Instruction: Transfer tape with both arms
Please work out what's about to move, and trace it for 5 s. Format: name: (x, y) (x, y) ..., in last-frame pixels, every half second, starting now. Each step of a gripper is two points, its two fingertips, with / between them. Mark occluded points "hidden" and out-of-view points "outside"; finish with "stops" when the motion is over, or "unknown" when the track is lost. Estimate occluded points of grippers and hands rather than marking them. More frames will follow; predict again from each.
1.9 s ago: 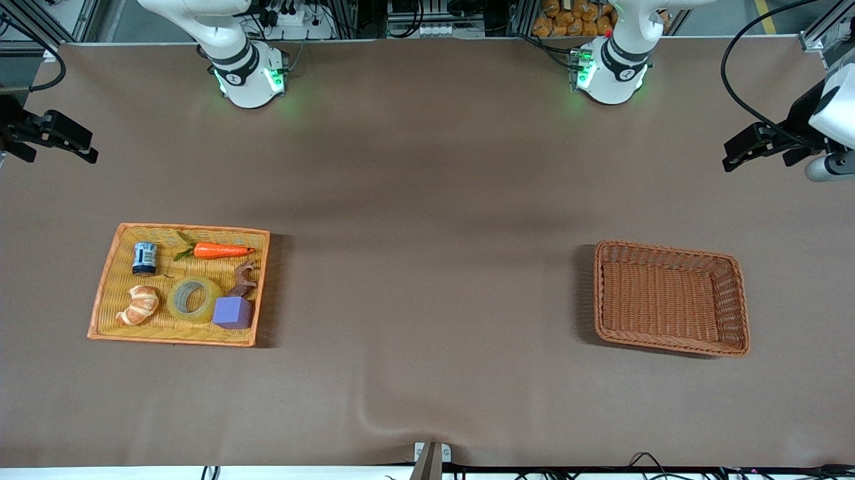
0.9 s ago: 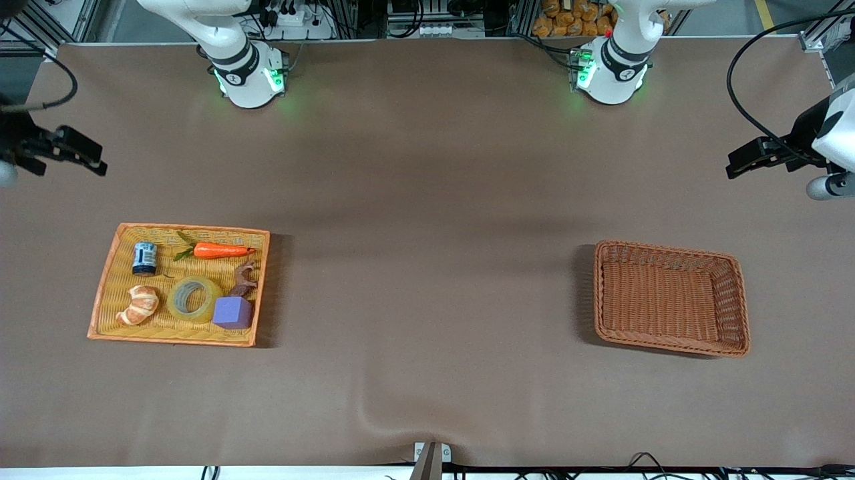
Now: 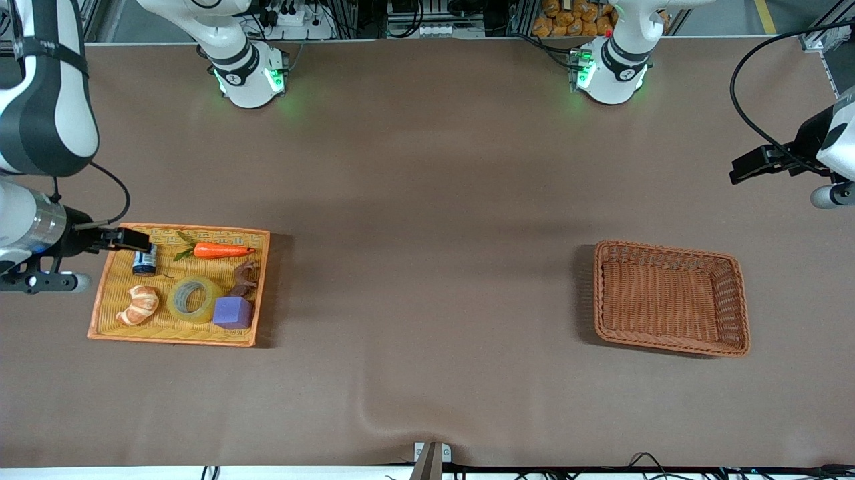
yellow tape roll: (195, 299) (195, 299) (195, 299) (195, 299) (195, 299) (195, 299) (195, 299) (195, 299) (194, 298) (189, 297) (247, 288)
robot's left gripper: (734, 179)/(787, 171) (734, 181)/(787, 172) (735, 182)/(787, 174) (734, 184)/(786, 175) (733, 185)/(786, 177) (739, 187)/(791, 178) (740, 187)/(792, 178) (734, 188)/(787, 180) (731, 189)/(783, 181) (721, 190)/(773, 183) (719, 191)/(771, 184)
robot's right gripper: (99, 249)/(147, 248) (122, 265)/(164, 266) (148, 283)/(187, 285) (133, 301)/(169, 301) (135, 301)/(169, 302) (124, 298)/(161, 299) (145, 294)/(180, 301) (163, 289)/(193, 296) (174, 292)/(182, 294) (151, 289)/(160, 291) (245, 279)/(254, 282)

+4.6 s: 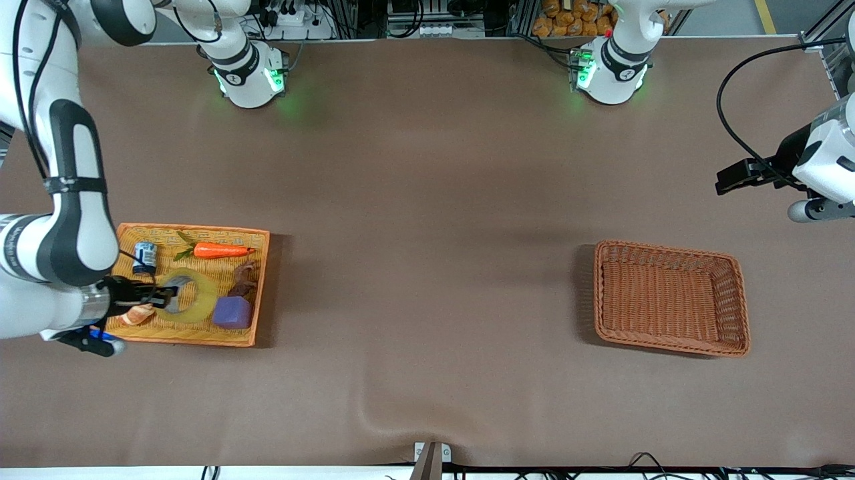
yellow tape roll: (187, 296) (271, 285) (355, 273) (423, 264) (424, 263) (425, 263) (425, 263) (425, 263) (425, 263) (445, 270) (535, 282)
robot's left gripper: (720, 190)/(772, 183) (718, 192)/(770, 185) (713, 196)/(764, 189) (685, 198)/(736, 195) (608, 229)/(655, 231) (508, 244)/(550, 245) (442, 249)/(479, 244) (432, 266)/(466, 261) (428, 262)/(456, 258) (450, 268)/(459, 267) (556, 279)/(566, 276)
robot's right gripper: (167, 288)/(176, 290) (274, 277)/(283, 280) (357, 269)/(365, 274) (406, 247)/(413, 251) (373, 250)/(400, 266) (255, 285)/(292, 298) (187, 277)/(228, 275) (169, 258)/(209, 250) (113, 222)/(157, 216) (65, 200)/(114, 201) (55, 190)/(104, 193)

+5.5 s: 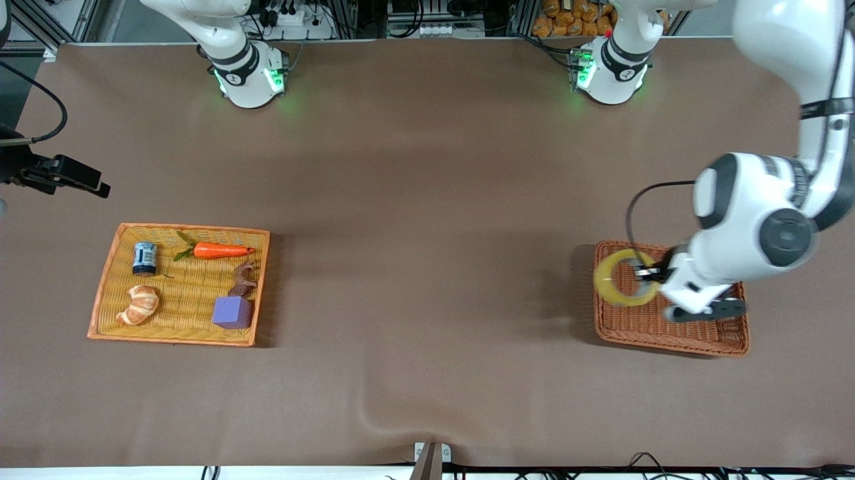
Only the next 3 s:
yellow tape roll: (627, 277) (649, 281) (672, 285) stops
robot's left gripper: (645, 277)/(655, 275) (689, 270)/(698, 269) (696, 282)/(705, 281) (691, 294)/(708, 293) (734, 278)/(783, 276) (767, 212)/(827, 210) (757, 186)/(816, 184)

